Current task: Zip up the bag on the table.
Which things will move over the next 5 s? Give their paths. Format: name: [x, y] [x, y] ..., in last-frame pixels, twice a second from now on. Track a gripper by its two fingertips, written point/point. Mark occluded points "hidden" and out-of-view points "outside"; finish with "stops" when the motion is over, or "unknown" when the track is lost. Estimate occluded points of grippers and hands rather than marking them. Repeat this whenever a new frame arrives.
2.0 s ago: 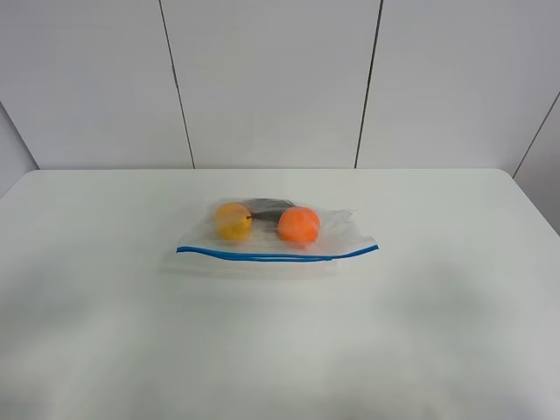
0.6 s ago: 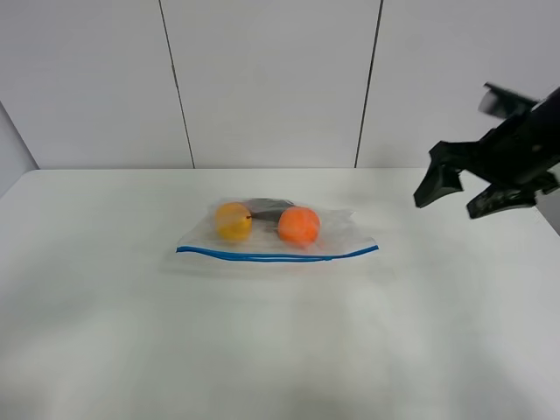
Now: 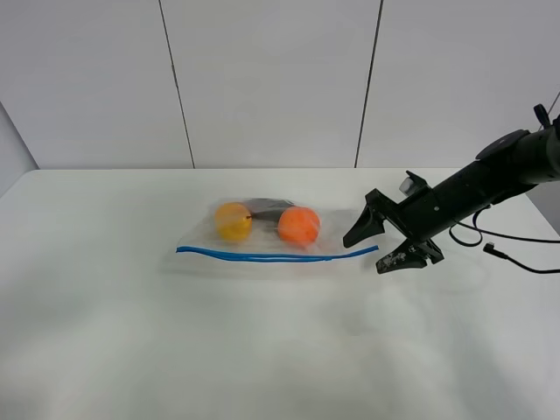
clear zip bag with fruit: [277, 232] [277, 234] [277, 235] [276, 236] [276, 237] [269, 232] [260, 223] stops
left gripper: outside outside outside outside outside outside outside outside outside [64, 162]/[33, 116] [196, 189]/[176, 144]
right gripper: [345, 246]/[378, 272] [346, 251]/[367, 268] [348, 255]/[355, 263] [348, 257]/[354, 264] [349, 260]/[353, 266] [340, 247]/[343, 253] [328, 230]/[331, 235] stops

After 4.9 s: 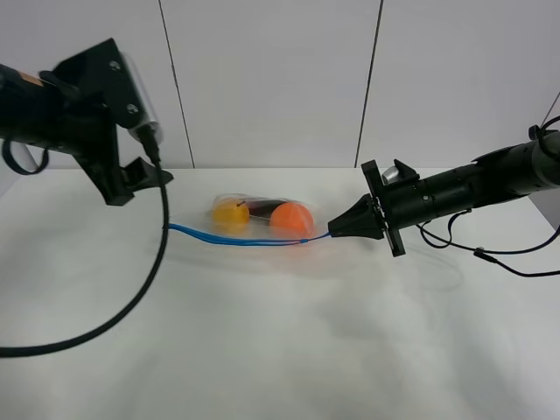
left gripper: [173, 178]/[152, 132] [266, 226]/[253, 182] [321, 262]/[312, 220] [309, 247]/[306, 237] [305, 242]/[305, 240] [304, 244]/[304, 241] [293, 242]/[293, 240] [266, 232]/[266, 229] [221, 208]/[221, 205] [191, 198]/[191, 195] [177, 203]/[179, 193]

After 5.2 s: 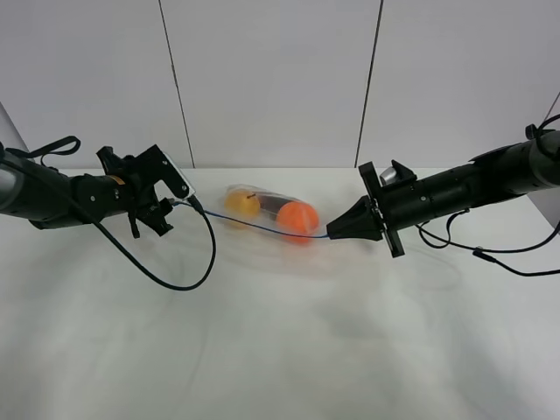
clear zip bag with fruit: [261, 215] [261, 216] [261, 216] [261, 216] [261, 217] [261, 218] [263, 219] [268, 223] [271, 225] stops
left gripper: [174, 207]/[178, 192] [143, 199]/[142, 184] [104, 204]/[121, 191] [68, 226]/[123, 218] [41, 263]/[98, 258] [2, 306]/[57, 303] outside outside outside outside outside
right gripper: [327, 233]/[330, 238] [327, 233]/[330, 239] [327, 234]/[331, 239] [328, 234]/[331, 240] [328, 236]/[331, 241] [328, 236]/[332, 241] [332, 232]/[342, 241] [341, 222]/[368, 238] [366, 218]/[407, 236] [413, 226]/[466, 235] [461, 233]/[524, 233]

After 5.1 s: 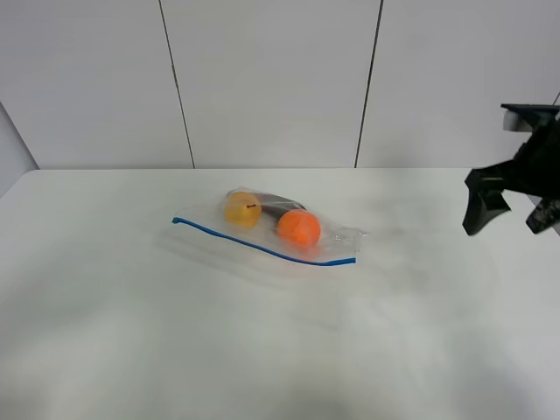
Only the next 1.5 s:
right gripper: [468, 234]/[534, 233] [506, 319]/[558, 317] outside outside

